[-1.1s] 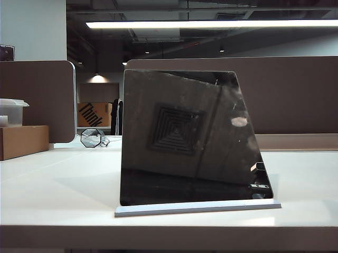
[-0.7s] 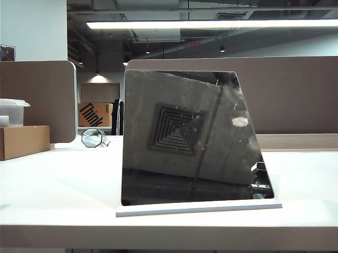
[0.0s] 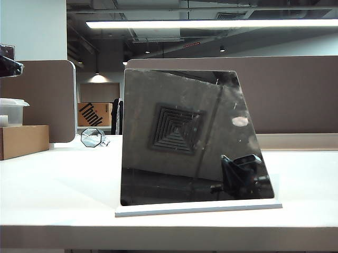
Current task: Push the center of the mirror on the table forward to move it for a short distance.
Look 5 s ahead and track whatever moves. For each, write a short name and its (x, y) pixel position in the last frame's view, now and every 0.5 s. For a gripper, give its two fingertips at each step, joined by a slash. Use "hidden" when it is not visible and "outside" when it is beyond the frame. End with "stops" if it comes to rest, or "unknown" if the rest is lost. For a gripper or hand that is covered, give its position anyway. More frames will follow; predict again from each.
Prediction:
trapezoid mirror with white base: (193, 142) (193, 142) (189, 140) (183, 137) (180, 131) (184, 128) stops
robot's left gripper: (22, 69)/(22, 69) (21, 67)/(21, 67) (21, 67)/(21, 67) (21, 67)/(21, 67) (21, 68)/(21, 68) (21, 68)/(21, 68) (21, 67)/(21, 67) (19, 68)/(19, 68) outside outside outside
robot's right gripper: outside (241, 34)/(241, 34) (181, 115)/(181, 115) (176, 125)/(176, 125) (176, 134)/(176, 134) (183, 130)/(183, 130) (184, 131)/(184, 131) (171, 75)/(171, 75) outside outside outside

